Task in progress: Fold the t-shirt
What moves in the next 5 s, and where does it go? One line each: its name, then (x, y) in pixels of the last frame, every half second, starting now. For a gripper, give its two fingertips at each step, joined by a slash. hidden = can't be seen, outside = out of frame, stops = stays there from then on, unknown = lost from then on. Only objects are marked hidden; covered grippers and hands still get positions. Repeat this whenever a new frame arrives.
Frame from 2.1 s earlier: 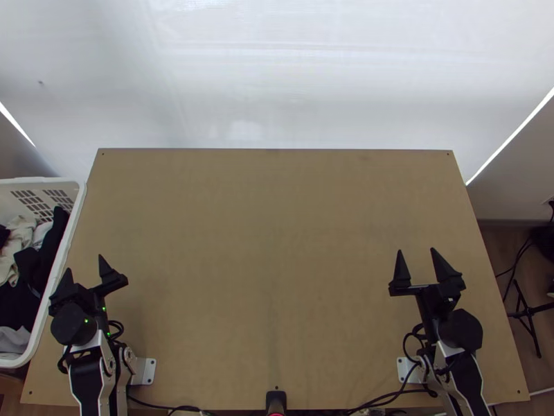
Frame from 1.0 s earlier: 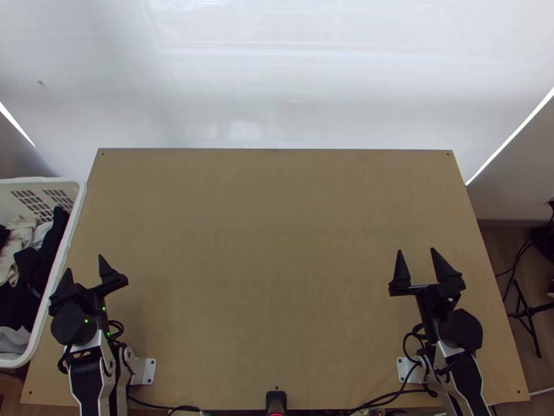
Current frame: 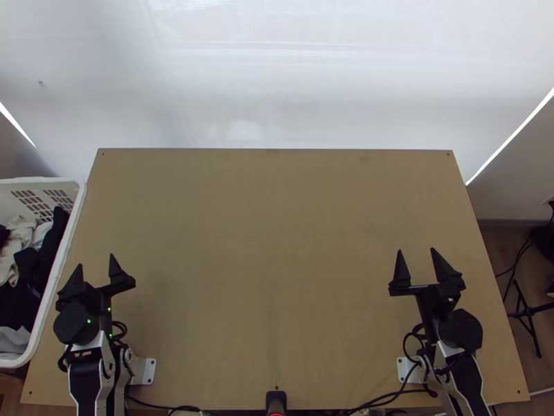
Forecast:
black t-shirt with colorful print: (39, 258) (39, 258) (39, 258) (39, 258) (39, 258) (39, 258) (33, 256) (24, 250) (20, 239) (48, 219) (124, 204)
robot's left gripper: (83, 265)/(116, 255) outside/(40, 204) outside outside (2, 275)/(26, 255) (22, 270)/(41, 256) outside outside outside outside (179, 136)/(179, 136)

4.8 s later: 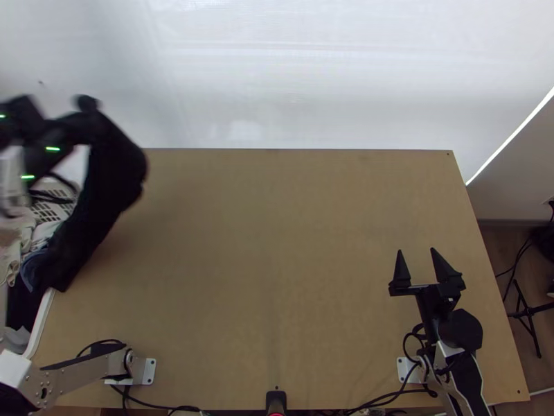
black t-shirt with colorful print: (94, 196) (169, 217) (245, 218) (254, 221) (256, 209) (232, 173) (186, 193) (167, 204) stops
robot's left gripper: (109, 114)/(109, 114) (248, 151)/(248, 151) (349, 167)/(349, 167) (380, 191)/(380, 191) (353, 134)/(353, 134) (171, 29)/(171, 29) (73, 113)/(73, 113) (101, 183)/(101, 183) (113, 198)/(138, 189) (86, 211)/(114, 198) (91, 264)/(121, 252)

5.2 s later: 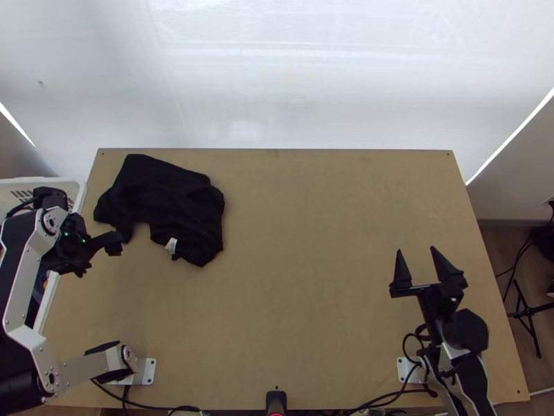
black t-shirt with colorful print: (166, 206) (166, 206) (166, 206) (166, 206) (166, 206) (166, 206) (166, 206) (167, 206) (175, 203) (215, 200) (260, 203)
robot's left gripper: (91, 267)/(121, 255) (101, 266)/(131, 253) (108, 256)/(137, 244) (108, 252)/(137, 239) (109, 252)/(137, 238) (108, 256)/(137, 243) (108, 257)/(137, 244) (108, 256)/(137, 243) (113, 253)/(142, 240) (121, 252)/(150, 242) (132, 255)/(161, 247)
robot's right gripper: (395, 250)/(430, 246) (368, 232)/(402, 221) (279, 236)/(301, 205) (218, 239)/(229, 217) (196, 234)/(203, 218) (193, 236)/(201, 217) (197, 228)/(206, 210) (203, 221)/(206, 214) (215, 188)/(215, 188) (264, 149)/(264, 148) (347, 133)/(348, 133)

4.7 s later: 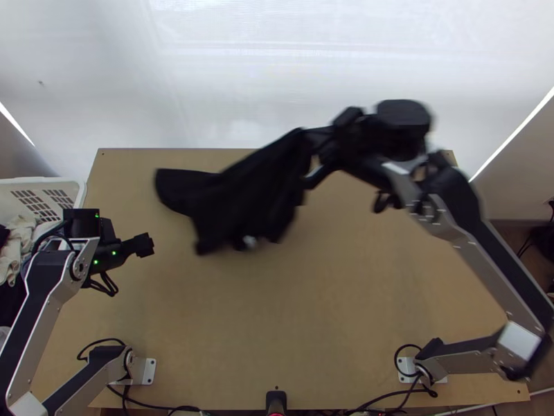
black t-shirt with colorful print: (241, 197) (273, 206) (293, 214) (291, 215) (290, 216) (290, 216) (290, 216) (290, 215) (290, 214) (285, 214) (281, 215)
robot's left gripper: (124, 255)/(153, 245) (148, 257)/(177, 253) (187, 248)/(214, 251) (218, 229)/(242, 227) (239, 214)/(260, 206) (241, 220)/(262, 212) (244, 218)/(259, 212) (251, 220)/(259, 218) (236, 196)/(236, 196) (123, 122)/(123, 122) (13, 110)/(13, 110)
robot's right gripper: (302, 131)/(302, 131) (355, 142)/(355, 142) (354, 154)/(355, 154) (353, 162)/(353, 162) (349, 165)/(349, 165) (347, 164)/(348, 164) (346, 162)/(347, 162) (351, 158)/(351, 158) (360, 152)/(360, 152) (402, 151)/(403, 151) (446, 124)/(446, 124)

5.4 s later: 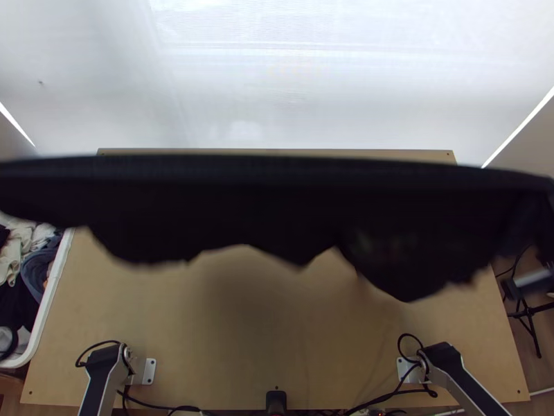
black t-shirt with colorful print: (277, 215) (261, 274) (258, 287) (256, 285) (252, 269) (251, 273) stops
robot's left gripper: outside outside (101, 202)/(101, 202) (124, 173)/(124, 173) (132, 171)/(132, 171) (138, 168)/(138, 168) stops
robot's right gripper: (551, 164)/(552, 163) (487, 205)/(487, 205) (360, 212)/(361, 212) (326, 194)/(326, 193) (313, 173)/(323, 167) (340, 187)/(364, 174) (355, 208)/(368, 199) (342, 213)/(353, 205) (334, 208)/(337, 206) (300, 188)/(304, 184) (308, 197)/(327, 180)

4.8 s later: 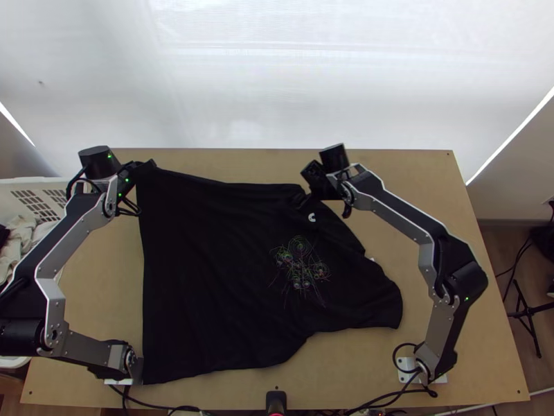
black t-shirt with colorful print: (249, 274) (249, 274) (249, 274) (249, 273) (248, 272) (248, 272) (248, 271) (248, 260) (250, 210) (253, 161) (247, 125)
robot's left gripper: (137, 166)/(137, 166) (137, 167)/(137, 167) (137, 166)/(137, 166) (135, 165)/(135, 165) (132, 164)/(132, 164) (131, 163)/(131, 163) (131, 162)/(131, 162) (129, 155)/(129, 155) (116, 111)/(116, 111) (61, 56)/(61, 56) outside
robot's right gripper: (294, 199)/(312, 180) (319, 198)/(333, 188) (318, 195)/(327, 193) (314, 199)/(322, 197) (312, 200)/(320, 197) (312, 204)/(319, 201) (311, 205)/(315, 203) (320, 169)/(320, 169) (381, 97)/(381, 97) (433, 52)/(433, 52) (516, 80)/(516, 80)

